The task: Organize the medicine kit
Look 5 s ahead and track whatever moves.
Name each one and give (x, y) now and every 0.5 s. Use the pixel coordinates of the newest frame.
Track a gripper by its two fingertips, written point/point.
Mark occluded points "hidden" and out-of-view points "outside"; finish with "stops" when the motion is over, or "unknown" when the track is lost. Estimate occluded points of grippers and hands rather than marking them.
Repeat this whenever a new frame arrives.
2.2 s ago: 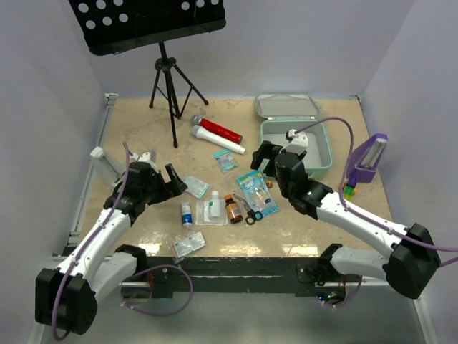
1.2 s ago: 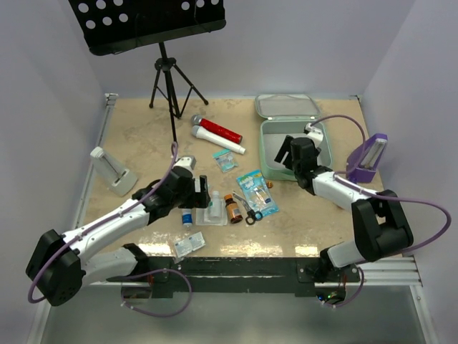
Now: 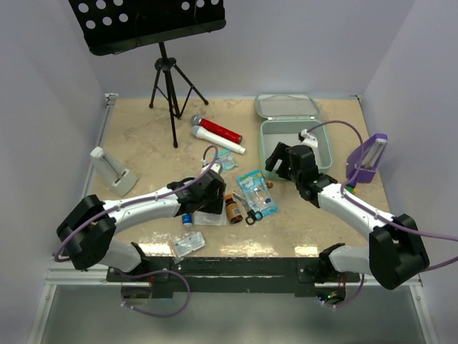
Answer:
white medicine bottle: hidden hidden (220, 179) (226, 176) (230, 173) (232, 171) (251, 157) (277, 141) (290, 147) (295, 151) (298, 152)
mint green medicine case: (294, 137) (294, 137) (294, 137) (294, 137) (291, 138) (284, 139) (280, 140) stops
robot's left gripper: (205, 204)/(221, 207) (206, 203)/(217, 206) (212, 184)/(223, 186) (220, 182)/(231, 185) (226, 180)/(236, 183) (225, 176)/(235, 179) (232, 160)/(244, 162) (272, 144)/(281, 146) (284, 153)/(292, 154) (293, 151)/(300, 150) (289, 152)/(301, 151)
robot's right gripper: (267, 161)/(287, 168) (274, 162)/(294, 170) (292, 147)/(311, 157) (277, 156)/(294, 163) (250, 155)/(265, 161) (234, 154)/(250, 160) (273, 122)/(292, 132) (293, 136)/(314, 147) (300, 137)/(320, 147) (300, 141)/(320, 152) (299, 145)/(319, 157)

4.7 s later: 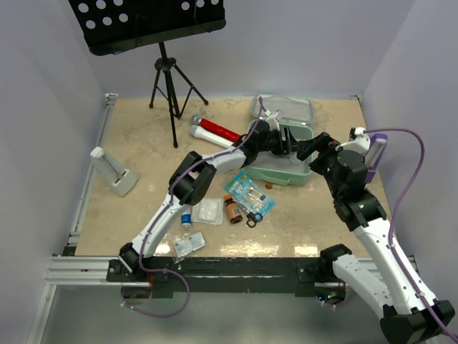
brown bottle with orange cap: (233, 209) (233, 209) (233, 209) (233, 209) (231, 209) (231, 202) (248, 166) (277, 143) (288, 147) stops
robot's left gripper: (294, 149)/(304, 149) (279, 150)/(291, 148) (226, 161)/(244, 159) (212, 200)/(232, 197) (221, 210)/(239, 209) (225, 208)/(235, 208) (240, 170)/(250, 172) (274, 143)/(283, 144) (285, 150)/(292, 151) (288, 150)/(297, 150) (276, 153)/(289, 152)
robot's right gripper: (300, 142)/(320, 153) (299, 145)/(319, 156) (292, 154)/(312, 163) (290, 157)/(309, 166) (287, 161)/(307, 169) (287, 160)/(307, 169) (288, 158)/(308, 167) (290, 152)/(310, 163) (294, 146)/(314, 157) stops

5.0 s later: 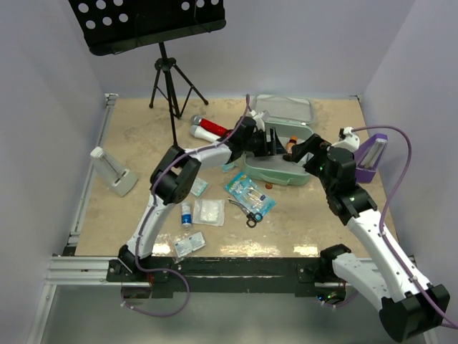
small blue and white tube: (186, 214) (186, 214) (186, 214) (186, 215) (186, 215) (186, 214) (186, 214) (184, 216) (213, 177) (260, 146) (277, 141)
robot's left gripper: (274, 153)/(287, 152) (223, 140)/(243, 138) (175, 192)/(196, 187) (176, 215)/(192, 211) (182, 215)/(191, 213) (182, 185)/(200, 182) (175, 210)/(193, 207) (181, 216)/(189, 215) (210, 177)/(215, 177) (269, 139)/(273, 140) (277, 145)/(281, 145)
robot's right gripper: (294, 146)/(315, 157) (294, 151)/(315, 160) (287, 157)/(308, 165) (286, 158)/(306, 165) (285, 158)/(305, 165) (285, 158)/(305, 165) (284, 159)/(304, 165) (283, 161)/(303, 167) (283, 160)/(303, 167) stops

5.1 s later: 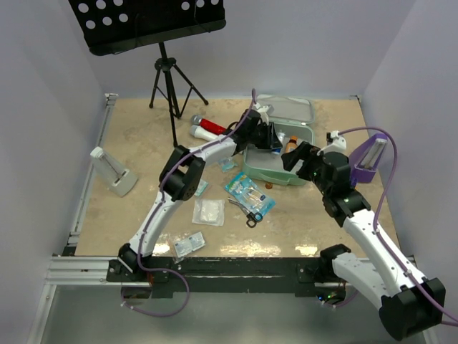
white gauze packet: (209, 212) (209, 212) (209, 212) (209, 212) (209, 212) (206, 213) (209, 196) (230, 170) (257, 150) (264, 146) (264, 141)
robot's left gripper: (278, 145)/(282, 146) (278, 146)/(289, 145) (255, 137)/(268, 136) (195, 183)/(210, 181) (195, 207)/(205, 206) (196, 211)/(201, 211) (198, 204)/(198, 204) (224, 161)/(224, 161) (256, 142)/(256, 142) (258, 144)/(258, 144) (253, 136)/(253, 136)
robot's right gripper: (283, 155)/(303, 162) (282, 156)/(303, 163) (285, 155)/(305, 162) (278, 164)/(297, 169) (261, 175)/(281, 177) (261, 174)/(281, 177) (262, 174)/(281, 177) (266, 163)/(287, 167) (272, 160)/(292, 165) (274, 157)/(295, 163) (276, 156)/(297, 162)

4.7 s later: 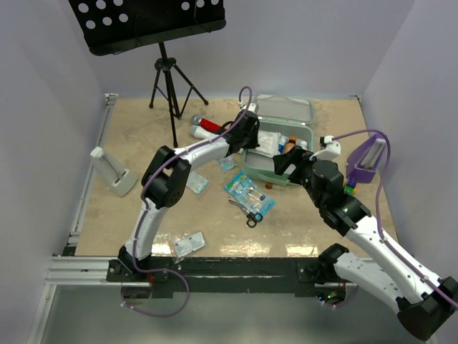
large blue swab packet: (250, 195) (250, 195) (250, 195) (250, 195) (250, 195) (249, 195) (248, 195) (245, 197) (245, 171) (257, 146) (274, 147)
black-handled scissors: (247, 213) (247, 213) (247, 213) (247, 213) (247, 213) (247, 213) (247, 213) (243, 216) (240, 219) stops
robot's left gripper: (257, 141)/(257, 141) (253, 132)/(253, 132) (251, 134)/(260, 134) (222, 145)/(243, 143) (190, 197)/(211, 191) (187, 200)/(206, 193) (185, 203)/(204, 197) stops
robot's right gripper: (275, 156)/(296, 162) (276, 156)/(297, 162) (276, 155)/(297, 162) (273, 159)/(294, 165) (250, 181)/(268, 180) (243, 192)/(259, 189) (245, 194)/(255, 192) (241, 193)/(242, 193) (242, 170)/(242, 170) (281, 133)/(281, 133) (275, 149)/(275, 149)

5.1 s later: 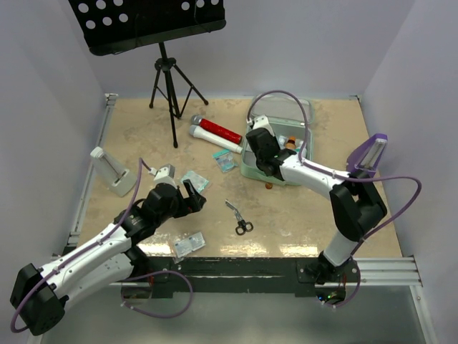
large blue swab packet: (275, 147) (279, 145) (267, 161) stops
robot's right gripper: (275, 149)/(275, 149) (277, 148)/(277, 148) (261, 163)/(261, 163) (261, 160)/(261, 160) (258, 161)/(269, 159) (271, 164)/(278, 163) (264, 163)/(270, 162) (261, 147)/(272, 146) (245, 179)/(258, 179) (257, 191)/(271, 195) (266, 184)/(280, 190)

